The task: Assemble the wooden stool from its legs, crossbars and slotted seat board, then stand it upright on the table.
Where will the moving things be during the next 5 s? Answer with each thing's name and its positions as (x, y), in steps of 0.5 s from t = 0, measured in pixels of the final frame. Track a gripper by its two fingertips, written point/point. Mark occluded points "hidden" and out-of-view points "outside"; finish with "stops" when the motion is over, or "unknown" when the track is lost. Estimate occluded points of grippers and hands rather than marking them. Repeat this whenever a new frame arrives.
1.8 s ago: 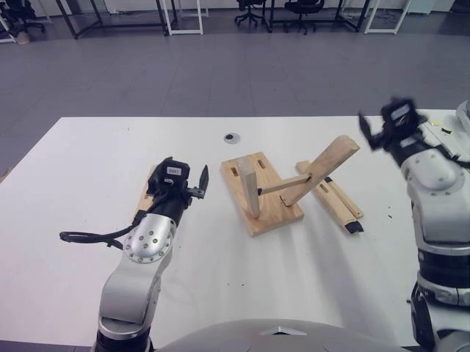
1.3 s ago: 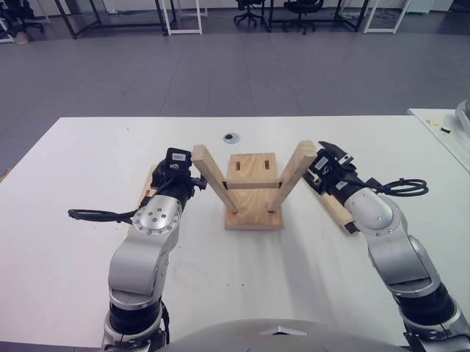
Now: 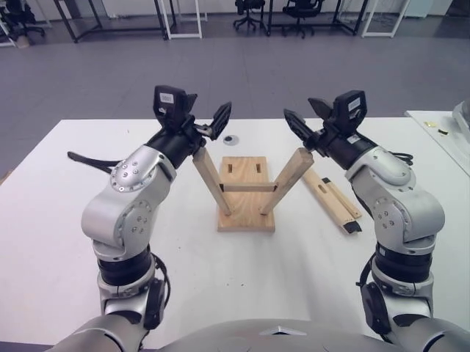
wooden stool seat with two fitted legs: (248, 188) (248, 186) (231, 213) (231, 213) (239, 200) (247, 187) (258, 183) stops
slotted wooden leg with black tip: (329, 197) (329, 197) (329, 197) (329, 197) (329, 197) (329, 197) (329, 197) (326, 198) (318, 199) (311, 200) (311, 200)
wooden crossbar with black tip: (343, 198) hidden (343, 198) (343, 198) (343, 198) (343, 198) (343, 198) (340, 199) (334, 201) (333, 201) (314, 159)
left gripper: (197, 95)/(231, 102) (164, 29)/(206, 36) (138, 166)/(166, 183) (185, 218)/(200, 246) (198, 202)/(211, 229) (211, 187)/(223, 212) (209, 173)/(222, 195) (202, 167)/(221, 185) (204, 165)/(227, 181) (207, 167)/(230, 183) (221, 127)/(240, 138)
right gripper: (284, 109)/(308, 98) (270, 158)/(288, 144) (279, 170)/(293, 152) (283, 192)/(289, 172) (286, 198)/(290, 178) (289, 205)/(290, 183) (294, 190)/(303, 170) (321, 186)/(337, 173) (330, 205)/(346, 196) (326, 208)/(340, 202) (312, 169)/(325, 162)

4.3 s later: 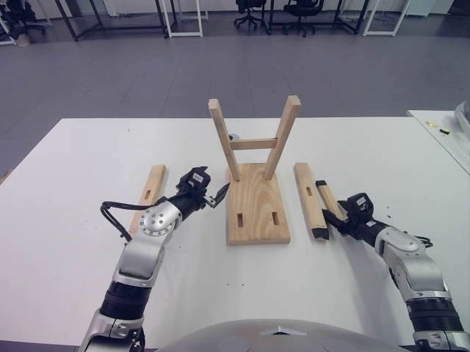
slotted wooden leg: (146, 204) (146, 204) (146, 204) (146, 204) (146, 204) (146, 204) (146, 204) (144, 207) (141, 211) stops
wooden crossbar with black tip: (330, 202) (336, 201) (281, 97) (230, 78) (182, 115) (134, 152) (126, 173) (124, 180) (120, 182) (117, 185) (118, 186)
left gripper: (207, 167)/(230, 183) (206, 168)/(229, 183) (244, 65)/(256, 70) (226, 48)/(235, 49) (173, 89)/(182, 89) (119, 130)/(129, 128) (109, 152)/(119, 150) (106, 159)/(117, 157) (102, 160)/(112, 158) (95, 164)/(105, 162) (98, 166)/(108, 163)
right gripper: (322, 209)/(338, 201) (332, 205)/(344, 202) (281, 114)/(296, 100) (268, 94)/(286, 75) (281, 120)/(301, 102) (294, 147)/(316, 129) (293, 161)/(314, 144) (292, 166)/(312, 150) (293, 167)/(313, 151) (292, 169)/(312, 152) (291, 171)/(310, 154)

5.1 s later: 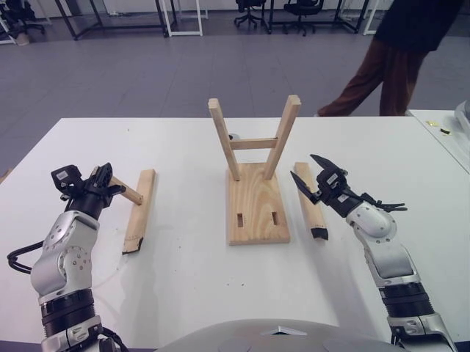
slotted wooden leg: (140, 211) (138, 213) (140, 213) (142, 209) (141, 194) (139, 180) (175, 168) (235, 160) (295, 151) (314, 164) (321, 180)
wooden crossbar with black tip: (118, 186) (118, 189) (127, 186) (126, 183) (122, 171) (119, 158) (152, 151) (209, 148) (267, 144) (281, 162) (283, 182)
left gripper: (99, 166)/(109, 164) (102, 169)/(110, 167) (120, 171)/(130, 170) (127, 188)/(143, 187) (126, 187)/(144, 187) (124, 187)/(145, 188) (135, 173)/(159, 178) (155, 150)/(181, 161) (175, 126)/(203, 145) (166, 124)/(196, 140) (154, 125)/(186, 139)
right gripper: (290, 171)/(310, 154) (291, 172)/(310, 156) (290, 174)/(309, 157) (289, 173)/(308, 157) (293, 166)/(313, 153) (297, 158)/(318, 148) (306, 144)/(325, 137) (317, 126)/(332, 121) (328, 107)/(339, 105) (332, 121)/(344, 122) (333, 140)/(346, 143)

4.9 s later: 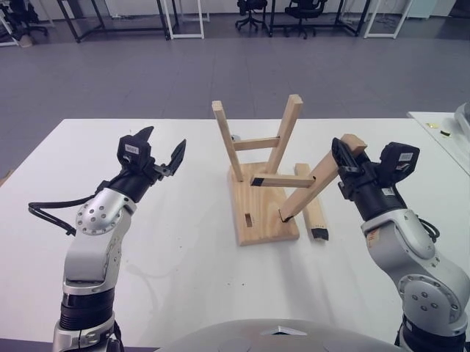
wooden stool seat with two fitted legs: (261, 182) (263, 179) (264, 176) (265, 175) (265, 175) (264, 175) (264, 175) (264, 175) (264, 174) (259, 173) (248, 170)
slotted wooden leg: (321, 180) (317, 178) (314, 175) (317, 172) (319, 170) (319, 170) (319, 170) (319, 170) (317, 171) (308, 174) (286, 177)
slotted wooden leg with black tip: (311, 200) (311, 200) (312, 200) (313, 200) (318, 200) (325, 199) (284, 66) (250, 47) (225, 62) (195, 147) (177, 173)
wooden crossbar with black tip: (283, 180) (280, 186) (277, 186) (280, 185) (281, 184) (281, 184) (281, 184) (281, 184) (280, 184) (269, 185) (246, 181)
left gripper: (154, 126)/(186, 139) (157, 123)/(189, 137) (161, 122)/(193, 137) (165, 120)/(197, 136) (171, 121)/(202, 137) (179, 124)/(209, 140) (229, 21)/(249, 23) (193, 0)/(212, 0) (172, 21)/(190, 21) (175, 113)/(186, 112) (145, 144)/(156, 142)
right gripper: (334, 139)/(347, 142) (324, 142)/(338, 145) (330, 125)/(350, 128) (368, 83)/(401, 86) (359, 118)/(390, 119) (319, 205)/(338, 201) (287, 92)/(309, 65) (274, 84)/(295, 50) (283, 119)/(305, 81) (297, 214)/(305, 187) (283, 226)/(289, 199)

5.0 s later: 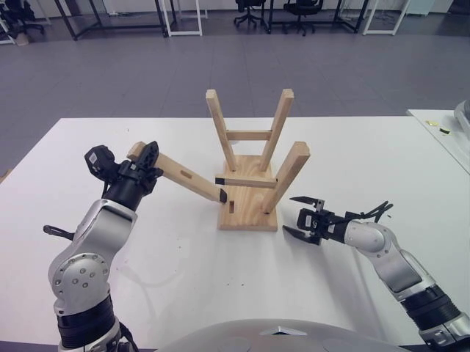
wooden stool seat with two fitted legs: (248, 170) (248, 171) (247, 172) (247, 172) (245, 172) (245, 169) (236, 167) (238, 163) (237, 164) (237, 165) (241, 162)
slotted wooden leg: (286, 177) (286, 177) (283, 178) (283, 178) (281, 178) (278, 180) (271, 169) (273, 166) stops
slotted wooden leg with black tip: (177, 173) (188, 177) (183, 178) (187, 177) (197, 175) (203, 172) (201, 170) (206, 167) (203, 168) (200, 168) (206, 164)
wooden crossbar with black tip: (246, 181) (246, 181) (243, 181) (243, 181) (241, 180) (238, 180) (235, 175) (236, 173) (236, 174) (236, 175) (239, 170)
left gripper: (145, 144)/(156, 142) (161, 146)/(171, 144) (151, 148)/(162, 146) (158, 145)/(168, 143) (180, 144)/(190, 142) (190, 140)/(200, 138) (185, 139)/(194, 136) (192, 136)/(201, 133) (188, 115)/(205, 116) (184, 93)/(210, 98) (203, 73)/(233, 80)
right gripper: (283, 226)/(289, 199) (283, 224)/(290, 197) (283, 219)/(291, 194) (284, 216)/(292, 191) (283, 215)/(292, 190) (293, 168)/(316, 142) (239, 121)/(249, 87) (221, 150)/(226, 124) (239, 132)/(253, 112) (257, 115)/(279, 100) (261, 100)/(289, 88)

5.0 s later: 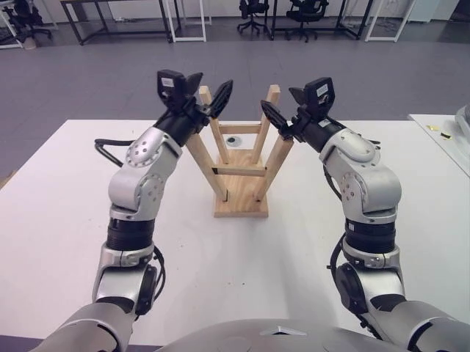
wooden stool seat with two fitted legs: (241, 162) (236, 158) (236, 156) (243, 158) (249, 159) (254, 160) (255, 159) (257, 158) (256, 161) (245, 181) (242, 186)
slotted wooden leg: (274, 166) (267, 164) (267, 161) (276, 163) (286, 164) (293, 165) (296, 164) (298, 162) (287, 167) (224, 198) (207, 206)
slotted wooden leg with black tip: (206, 164) (198, 158) (195, 155) (204, 159) (213, 163) (221, 165) (224, 164) (226, 162) (221, 162) (182, 163) (171, 163)
wooden crossbar with black tip: (239, 170) (231, 166) (231, 165) (239, 168) (248, 170) (255, 172) (258, 171) (261, 169) (253, 170) (203, 183) (189, 186)
left gripper: (203, 73)/(233, 80) (185, 30)/(218, 31) (105, 132)/(135, 124) (142, 113)/(172, 108) (179, 93)/(208, 91) (210, 76)/(239, 77) (216, 67)/(246, 68) (222, 59)/(253, 60) (210, 72)/(243, 72) (128, 170)/(159, 166) (123, 216)/(151, 212)
right gripper: (261, 100)/(289, 88) (256, 95)/(285, 82) (311, 123)/(344, 121) (302, 114)/(333, 113) (294, 104)/(322, 104) (288, 95)/(314, 95) (291, 84)/(319, 85) (294, 74)/(324, 74) (289, 70)/(322, 63) (254, 88)/(289, 52) (360, 0)/(404, 0)

